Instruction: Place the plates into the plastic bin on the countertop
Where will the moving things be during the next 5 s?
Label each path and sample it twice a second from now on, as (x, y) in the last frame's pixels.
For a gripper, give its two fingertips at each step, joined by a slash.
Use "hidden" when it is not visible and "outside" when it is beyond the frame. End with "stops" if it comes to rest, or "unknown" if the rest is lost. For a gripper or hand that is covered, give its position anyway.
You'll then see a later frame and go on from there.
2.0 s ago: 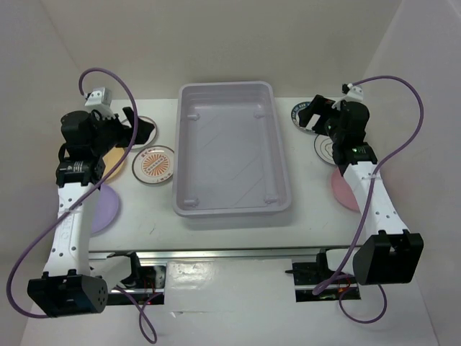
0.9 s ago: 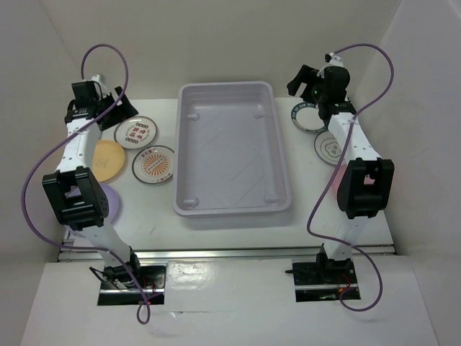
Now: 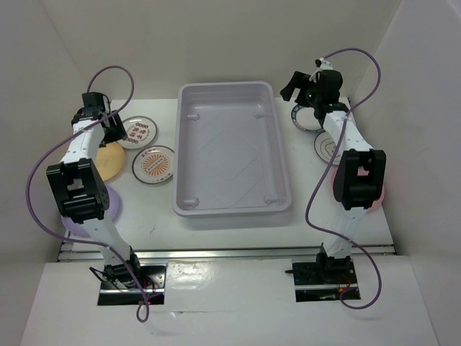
yellow plate: (101, 161) (101, 161) (101, 161) (99, 166) (111, 120) (151, 79) (206, 97) (229, 115) (228, 120) stops
purple plate: (91, 210) (90, 211) (90, 212) (91, 222) stops
robot's left gripper: (106, 146)/(123, 139) (116, 159)/(129, 156) (116, 163)/(127, 161) (122, 162)/(122, 162) (126, 143)/(126, 143) (187, 82)/(187, 82) (226, 104)/(226, 104) (247, 121)/(247, 121) (234, 123)/(247, 130) (225, 106)/(246, 116) (130, 162)/(155, 153)
robot's right gripper: (281, 92)/(300, 97) (283, 91)/(303, 96) (284, 93)/(303, 98) (284, 93)/(303, 98) (285, 93)/(305, 98) (317, 91)/(337, 101) (326, 96)/(345, 108) (326, 95)/(346, 107) (325, 95)/(344, 106) (320, 94)/(339, 105) (315, 92)/(334, 103)

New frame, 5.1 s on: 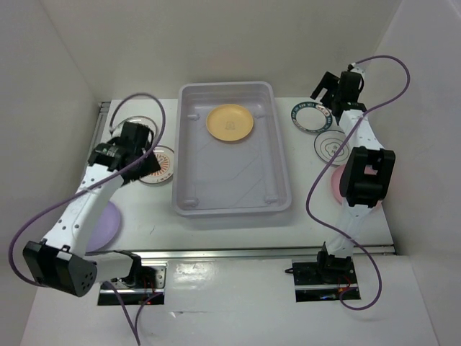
purple plate: (91, 225) (91, 225) (91, 225) (92, 223) (93, 211) (135, 103) (196, 92) (225, 104) (226, 107) (229, 120) (229, 122)
robot's left gripper: (129, 179)/(152, 169) (123, 206)/(136, 194) (107, 205)/(124, 193) (108, 216)/(117, 209) (113, 202)/(113, 202) (151, 94)/(151, 94) (213, 102)/(213, 102) (246, 109)/(246, 109) (243, 111)/(243, 111) (237, 117)/(247, 121) (216, 93)/(237, 100)
robot's right gripper: (314, 93)/(333, 104) (308, 97)/(325, 107) (305, 100)/(322, 110) (304, 100)/(321, 110) (305, 100)/(322, 110) (310, 92)/(327, 103) (315, 91)/(332, 103) (317, 94)/(334, 106) (318, 93)/(336, 105) (318, 94)/(337, 105) (330, 99)/(349, 110)

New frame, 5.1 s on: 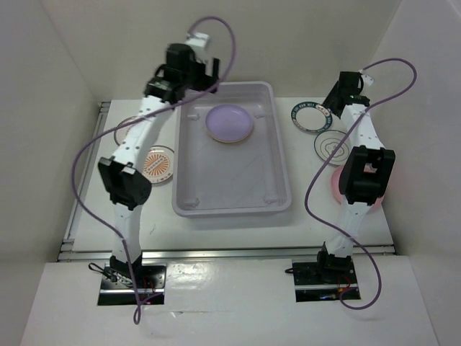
pink plate: (357, 188) (357, 188) (357, 188) (357, 188) (351, 191) (310, 135) (265, 92) (231, 96) (229, 109) (228, 122) (228, 122)
robot's left gripper: (195, 76)/(218, 82) (148, 77)/(171, 76) (151, 82)/(173, 81) (152, 91)/(174, 90) (149, 88)/(171, 87) (139, 85)/(162, 83) (135, 88)/(158, 86) (133, 96)/(157, 94) (130, 102)/(154, 100) (121, 116)/(145, 111) (111, 146)/(128, 133)
robot's right gripper: (330, 108)/(348, 119) (317, 155)/(333, 165) (322, 165)/(339, 175) (326, 179)/(336, 184) (331, 179)/(331, 179) (306, 77)/(306, 77) (237, 90)/(237, 90) (221, 101)/(221, 101) (219, 112)/(219, 112) (207, 116)/(226, 108) (267, 74)/(291, 75)

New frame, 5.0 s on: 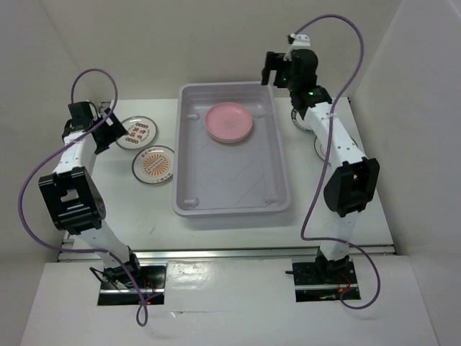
white plate with red characters: (135, 133) (135, 133) (136, 132) (139, 129) (144, 127) (134, 88) (193, 87) (237, 113) (233, 117) (231, 120) (229, 121)
robot's left gripper: (110, 146)/(128, 133) (118, 145)/(130, 130) (121, 153)/(129, 138) (124, 144)/(128, 137) (128, 135)/(128, 135) (112, 95)/(112, 95) (188, 92)/(188, 92) (218, 108)/(218, 108) (212, 112)/(212, 112) (200, 116)/(216, 110) (185, 79)/(206, 75)
robot's right gripper: (262, 73)/(287, 73) (277, 98)/(295, 103) (274, 96)/(292, 101) (272, 93)/(289, 98) (275, 94)/(293, 100) (304, 110)/(320, 123) (321, 108)/(339, 120) (320, 112)/(338, 121) (325, 107)/(343, 114) (322, 119)/(337, 126) (328, 115)/(328, 115)

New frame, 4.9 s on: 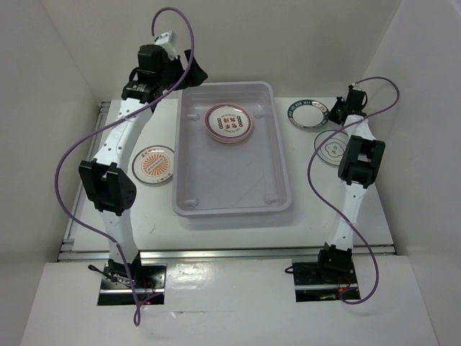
white plate with green band: (308, 114) (298, 102) (274, 72) (234, 111) (231, 119) stops
orange sunburst plate: (154, 164) (154, 164) (154, 164) (154, 164) (154, 164) (155, 162) (160, 159) (155, 141) (151, 98) (218, 99) (233, 114)
robot's left gripper: (186, 80)/(206, 76) (151, 130)/(168, 120) (127, 171)/(142, 156) (126, 176)/(139, 160) (129, 176)/(141, 160) (135, 175)/(146, 161) (142, 174)/(149, 166) (144, 159)/(144, 159) (115, 89)/(115, 89) (205, 104)/(205, 104) (215, 111)/(215, 111)
robot's right gripper: (327, 118)/(328, 118) (330, 96)/(330, 96) (301, 59)/(301, 59) (248, 99)/(248, 99) (245, 107)/(250, 108) (236, 96)/(253, 94) (250, 64)/(271, 60) (285, 85)/(307, 88) (333, 114)/(355, 125) (338, 157)/(358, 171) (343, 156)/(362, 170)

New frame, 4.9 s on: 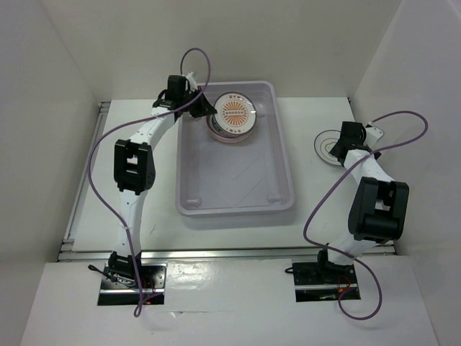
white plate with thin dark rim: (336, 148) (336, 148) (336, 148) (336, 147) (330, 143) (318, 136) (310, 127) (304, 73) (259, 87) (234, 108) (234, 115)
robot's left gripper: (216, 111)/(216, 111) (210, 116)/(218, 112) (193, 93)/(211, 89) (182, 85)/(201, 82) (177, 87)/(197, 84) (173, 92)/(192, 88) (170, 94)/(189, 89) (160, 97)/(179, 91) (134, 101)/(152, 92) (128, 107)/(146, 97) (127, 106)/(145, 96)
robot's right gripper: (343, 156)/(361, 170) (344, 156)/(362, 171) (339, 165)/(354, 179) (335, 161)/(349, 175) (338, 154)/(342, 159) (332, 149)/(334, 152) (329, 131)/(329, 131) (333, 76)/(333, 76) (268, 78)/(268, 78) (252, 101)/(252, 101) (237, 103)/(255, 103)

